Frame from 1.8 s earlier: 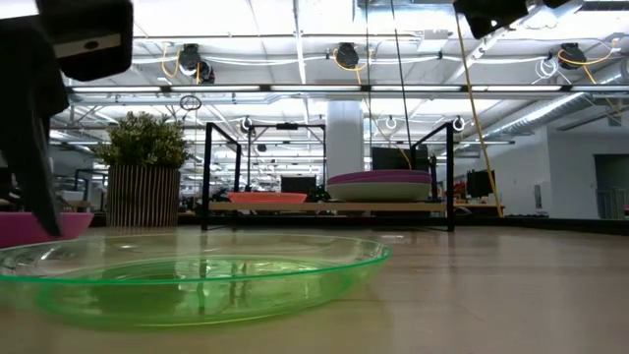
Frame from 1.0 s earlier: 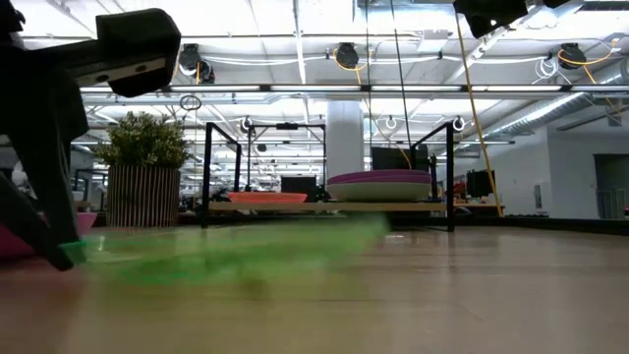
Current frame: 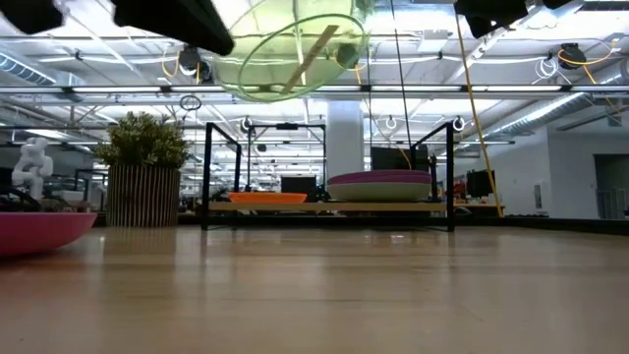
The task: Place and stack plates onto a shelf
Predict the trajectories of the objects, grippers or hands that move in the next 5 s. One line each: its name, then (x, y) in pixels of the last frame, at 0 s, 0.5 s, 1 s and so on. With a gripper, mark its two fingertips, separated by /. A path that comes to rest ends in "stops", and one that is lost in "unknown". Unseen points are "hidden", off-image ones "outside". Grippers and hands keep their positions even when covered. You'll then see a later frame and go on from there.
translucent green plate: (292, 45) (318, 80) (316, 98) (303, 124) (289, 149) (279, 178) (271, 187) (268, 193) stops
robot's left gripper: (228, 51)/(228, 51) (278, 85)/(278, 85) (295, 103)/(294, 103) (275, 138)/(275, 138) (266, 159)/(266, 159) (271, 174)/(271, 174) (266, 185)/(266, 185) (264, 179)/(264, 184) (244, 142)/(245, 145) (163, 126)/(156, 128) (280, 108)/(283, 111)
robot's right gripper: outside/(460, 7) (478, 1)/(461, 12) (467, 3)/(452, 13) (467, 4)/(452, 13) (467, 4)/(452, 13) (468, 5)/(453, 14) (468, 4)/(453, 13) (468, 4)/(453, 13) (468, 3)/(453, 13) (467, 3)/(453, 13) (440, 3)/(430, 12)

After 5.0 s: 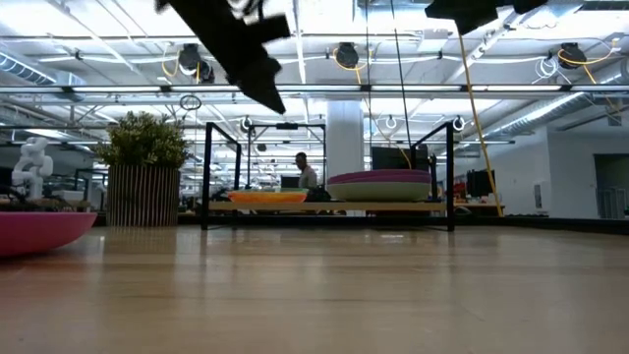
robot's left gripper: (280, 108)/(283, 111) (284, 160)/(289, 162) (277, 177)/(282, 180) (272, 186)/(278, 189) (271, 190)/(276, 193) (273, 167)/(278, 170) (203, 106)/(199, 103) outside outside outside outside
robot's right gripper: (440, 3)/(430, 12) (451, 27)/(439, 34) (451, 27)/(440, 33) (451, 26)/(439, 33) (451, 26)/(440, 33) (451, 26)/(440, 33) (452, 27)/(441, 34) (447, 16)/(437, 25) stops

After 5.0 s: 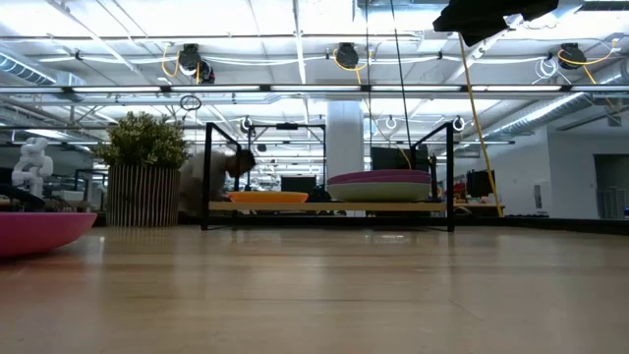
pink plate: (20, 233) (49, 200) (79, 166) (131, 131) (184, 96) (227, 75) (255, 76) (270, 84) (305, 108) (325, 85) (334, 103)
robot's left gripper: outside outside outside (62, 87)/(58, 88) (81, 79)/(77, 79) (78, 70)/(73, 70) (130, 60)/(118, 63) (204, 19)/(168, 31) outside outside outside
robot's right gripper: (448, 17)/(437, 26) (448, 17)/(437, 26) (454, 8)/(442, 18) outside (397, 37)/(378, 39) (377, 79)/(357, 77) (387, 93)/(385, 92) (372, 89)/(371, 89) (397, 112)/(396, 112) (388, 82)/(387, 82) (368, 97)/(368, 97)

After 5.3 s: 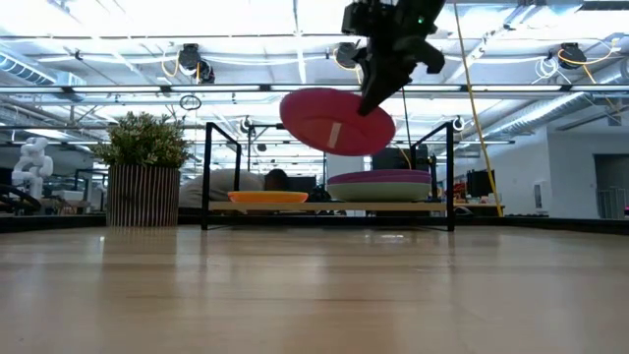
pink plate: (337, 121) (348, 131) (359, 144) (370, 158) (375, 163) (377, 163) (379, 168) (379, 171) stops
robot's left gripper: outside (201, 1)/outside (203, 5)/outside (211, 20)/(212, 8) (210, 21)/(212, 8) (211, 22)/(213, 9) (210, 26)/(210, 11) (211, 25)/(208, 12) (245, 10)/(245, 10) (282, 27)/(282, 26) (228, 74)/(228, 73)
robot's right gripper: (364, 112)/(363, 112) (368, 123)/(368, 123) (380, 137)/(380, 137) (388, 153)/(388, 153) (392, 162)/(392, 161) (395, 160)/(395, 160) (394, 158)/(392, 155) (392, 107)/(390, 107) (429, 77)/(428, 78) (453, 94)/(453, 94) (461, 107)/(461, 107)

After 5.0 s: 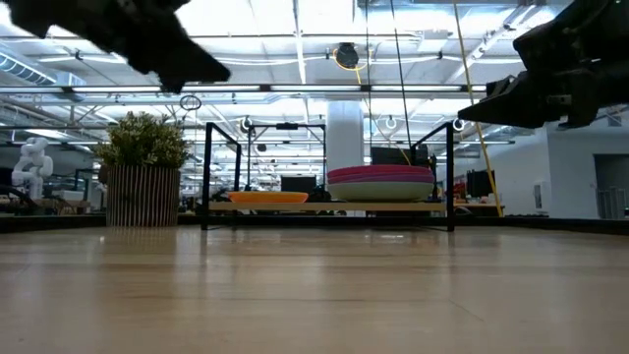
robot's left gripper: (228, 74)/(228, 73) (167, 85)/(167, 85) (141, 96)/(141, 96) (136, 88)/(136, 88) (137, 89)/(137, 89) (137, 90)/(137, 90) (137, 90)/(137, 90) (138, 91)/(138, 91) (134, 89)/(134, 89) (137, 81)/(137, 81) (137, 98)/(137, 98)
robot's right gripper: (461, 107)/(461, 107) (465, 113)/(465, 113) (465, 113)/(465, 113) (469, 113)/(469, 113) (476, 99)/(476, 99) (482, 77)/(482, 77) (485, 96)/(485, 96) (494, 95)/(494, 95) stops

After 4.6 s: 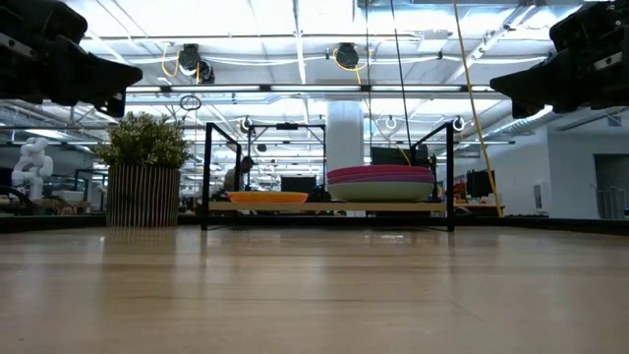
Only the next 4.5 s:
robot's left gripper: (138, 74)/(137, 74) (138, 99)/(138, 98) (145, 99)/(144, 99) (150, 86)/(150, 86) stops

